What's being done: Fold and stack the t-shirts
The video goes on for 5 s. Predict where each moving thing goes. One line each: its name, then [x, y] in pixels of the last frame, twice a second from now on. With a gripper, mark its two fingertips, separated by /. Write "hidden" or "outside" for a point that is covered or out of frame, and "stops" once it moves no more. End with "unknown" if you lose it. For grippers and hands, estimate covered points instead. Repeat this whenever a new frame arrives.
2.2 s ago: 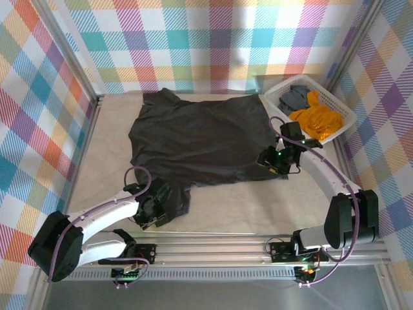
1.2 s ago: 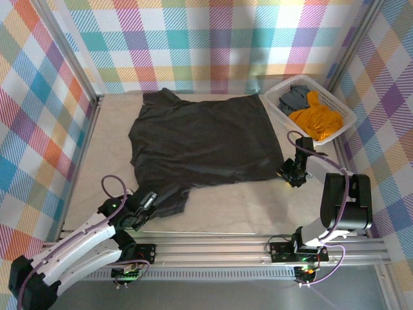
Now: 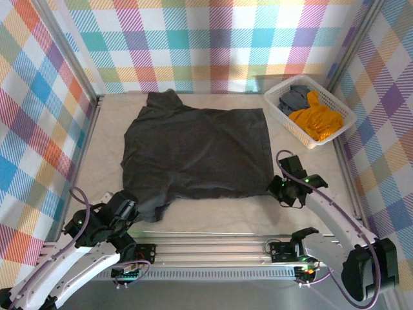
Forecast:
dark grey t-shirt: [192, 155] [192, 148] [193, 141] [193, 139] [193, 137] stops
robot's left gripper: [132, 214]/[132, 214] [142, 174]/[142, 174] [140, 139]/[140, 139] [139, 132]/[139, 131] [139, 126]/[139, 125] [140, 125]/[140, 124] [128, 135]/[137, 127] [121, 183]/[127, 173] [123, 172]/[127, 163] [124, 165]/[125, 164] [120, 164]/[120, 164]
robot's right gripper: [272, 192]/[272, 192] [274, 177]/[274, 177] [268, 152]/[268, 152] [267, 147]/[267, 147] [271, 147]/[271, 147] [270, 144]/[270, 144] [265, 140]/[273, 145] [267, 162]/[276, 170] [265, 161]/[272, 169] [267, 162]/[272, 168] [274, 162]/[274, 162]

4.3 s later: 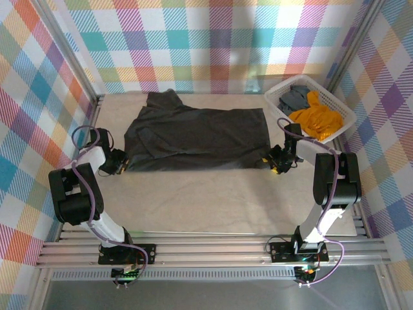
dark grey t-shirt: [193, 136] [193, 135] [193, 134] [193, 140] [195, 156] [196, 166] stops
robot's left gripper: [123, 168]/[125, 163] [123, 166]/[123, 165] [119, 167]/[119, 166] [117, 166]/[118, 166] [115, 192]/[115, 192] [110, 203]/[117, 193] [141, 201]/[147, 192] [150, 197]/[153, 189] [152, 190]/[152, 190] [168, 161]/[168, 161] [174, 160]/[174, 160]
robot's right gripper: [266, 161]/[272, 168] [272, 164]/[272, 164] [275, 163]/[275, 163] [277, 159]/[277, 159] [279, 186]/[279, 186] [279, 192]/[286, 198] [240, 170]/[250, 174] [236, 167]/[245, 171] stops

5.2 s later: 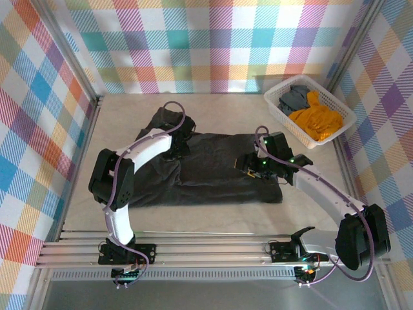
robot's left gripper: [176, 158]/[178, 157] [169, 161]/[175, 159] [143, 184]/[144, 183] [138, 213]/[145, 206] [141, 210]/[147, 204] [141, 199]/[142, 199] [140, 196]/[140, 196] [131, 190]/[137, 185] [138, 189]/[140, 187] [134, 200]/[137, 197] [129, 202]/[133, 197]
robot's right gripper: [236, 166]/[244, 170] [238, 167]/[245, 171] [262, 182]/[267, 186] [277, 201]/[282, 207] [278, 199]/[281, 204] [281, 196]/[281, 196] [284, 196]/[284, 196] [278, 184]/[282, 188] [255, 183]/[259, 186] [257, 192]/[262, 197] [259, 193]/[267, 200]

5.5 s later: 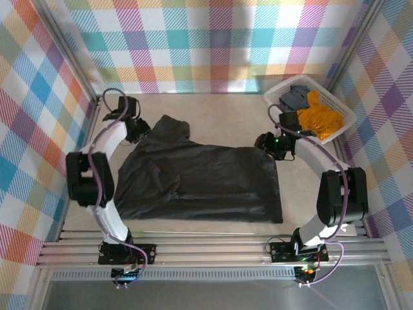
dark grey t-shirt: [194, 180] [194, 180] [194, 180] [194, 180] [194, 179] [194, 179] [194, 179] [195, 185] [195, 191] stops
robot's left gripper: [140, 137]/[146, 132] [153, 117]/[160, 113] [162, 115]/[171, 112] [164, 117]/[164, 117] [167, 111]/[167, 111] [167, 108]/[167, 108] [159, 102]/[159, 102] [150, 121]/[150, 121] [126, 163]/[127, 163] [125, 186]/[125, 186] [124, 192]/[124, 192]
robot's right gripper: [257, 146]/[266, 152] [255, 137]/[263, 143] [254, 136]/[262, 143] [261, 138]/[267, 144] [270, 145]/[275, 149] [271, 147]/[272, 147] [273, 145]/[273, 145] [271, 141]/[271, 141] [275, 160]/[275, 160] [278, 177]/[278, 177] [280, 182]/[280, 182]

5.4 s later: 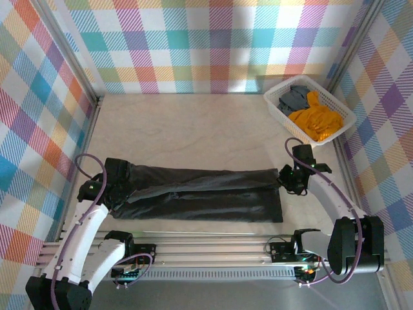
robot's left gripper: [123, 193]/[123, 193] [126, 197]/[126, 197] [127, 198]/[127, 198] [127, 198]/[127, 198] [128, 197]/[128, 197] [128, 197]/[128, 197] [130, 199]/[130, 198] [137, 205]/[137, 205] [145, 210]/[145, 210] [130, 183]/[141, 174] [120, 175]/[130, 167]
robot's right gripper: [281, 182]/[283, 183] [276, 180]/[281, 183] [269, 181]/[274, 186] [269, 188]/[274, 192] [272, 191]/[272, 192] [275, 195]/[275, 195] [274, 192]/[278, 196] [266, 176]/[271, 179] [258, 178]/[263, 181] [255, 175]/[261, 179] [259, 176]/[264, 180]

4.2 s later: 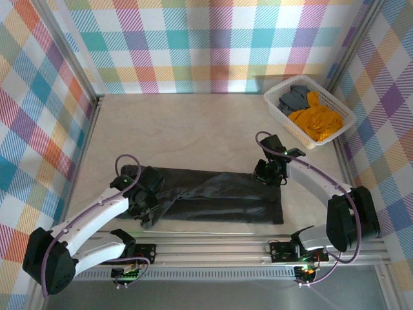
dark grey t-shirt: [196, 195] [196, 195] [195, 192] [195, 187] [194, 180] [194, 174] stops
robot's left gripper: [141, 212]/[150, 207] [124, 178]/[133, 170] [123, 173]/[130, 167] [125, 157]/[125, 157] [121, 154]/[122, 154] [125, 151]/[131, 146] [152, 176]/[157, 173] [155, 176]/[155, 176] [162, 182]/[162, 182] [175, 197]/[175, 197] [157, 192]/[163, 187]
robot's right gripper: [256, 178]/[262, 181] [258, 176]/[264, 180] [259, 175]/[264, 179] [258, 160]/[263, 163] [258, 155]/[263, 157] [249, 139]/[260, 143] [233, 149]/[243, 153] [232, 149]/[242, 153] [232, 149]/[242, 153] [231, 150]/[240, 155] [223, 157]/[233, 161]

